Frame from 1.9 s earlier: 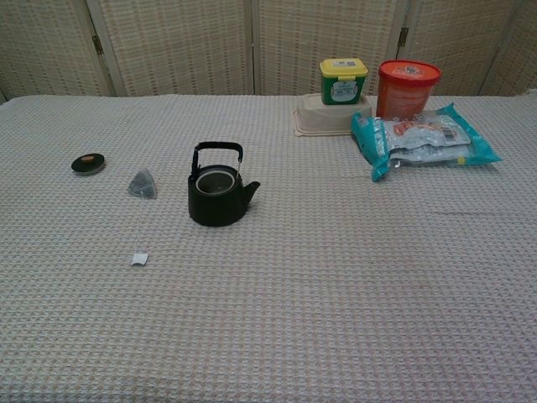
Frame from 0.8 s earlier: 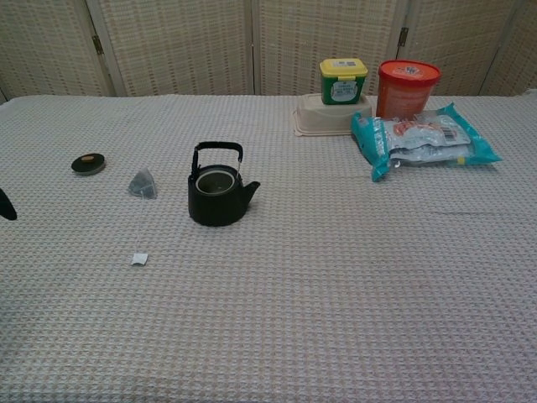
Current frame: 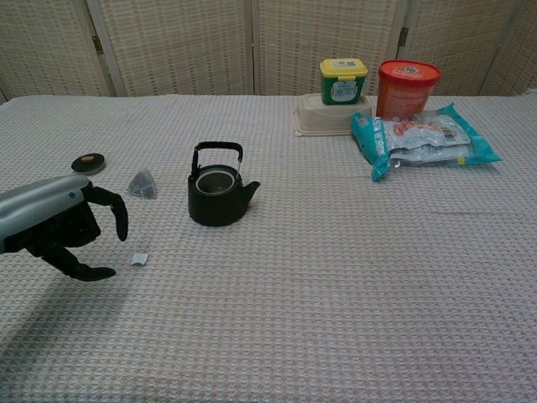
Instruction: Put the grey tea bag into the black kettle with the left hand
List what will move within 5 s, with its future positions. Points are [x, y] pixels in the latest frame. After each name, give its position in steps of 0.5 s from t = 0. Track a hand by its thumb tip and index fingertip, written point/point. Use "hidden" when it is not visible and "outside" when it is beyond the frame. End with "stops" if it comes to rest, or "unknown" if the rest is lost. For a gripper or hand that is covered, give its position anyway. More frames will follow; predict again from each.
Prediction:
left robot hand: [114, 272]/[122, 239] [132, 262]/[138, 241] [137, 262]/[145, 243] [137, 266]/[146, 246] [136, 268]/[143, 249] [138, 267]/[141, 251] [139, 266]/[140, 252] [139, 263]/[137, 255] [135, 259]/[133, 254] [131, 241]/[129, 236] [131, 184]/[127, 179]

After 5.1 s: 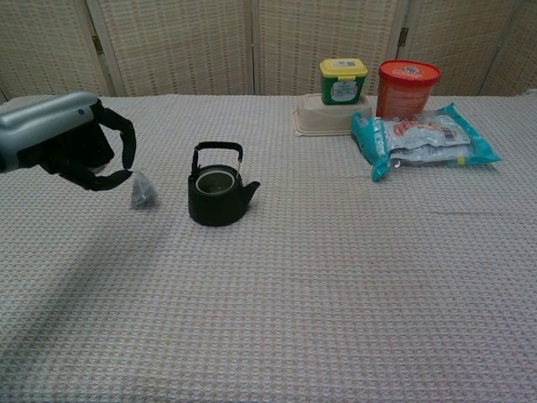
grey tea bag: [142, 191] [213, 201] [197, 178] [216, 176] stops
left robot hand: [131, 173]/[127, 168] [163, 91]/[159, 85] [194, 72]/[190, 66] [211, 85]/[207, 80] [212, 111]/[210, 107] [232, 118]/[235, 94] [246, 139]/[269, 53] [207, 159]/[238, 77] [137, 217]/[179, 163] [155, 205]/[194, 167] [194, 202]/[230, 172]

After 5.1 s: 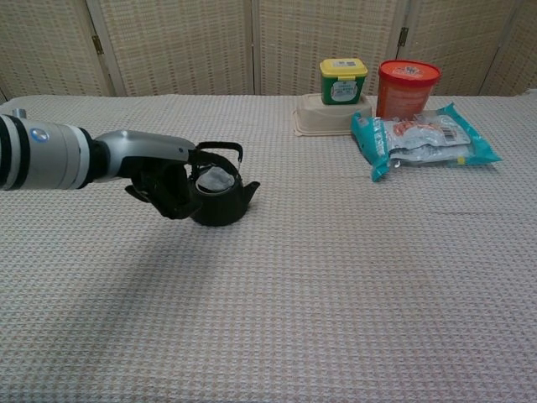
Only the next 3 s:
left robot hand: [202, 202]/[237, 174] [209, 200]/[240, 175] [199, 201]/[230, 176] [191, 210]/[221, 183] [187, 197]/[219, 164] [179, 144]/[217, 105] outside

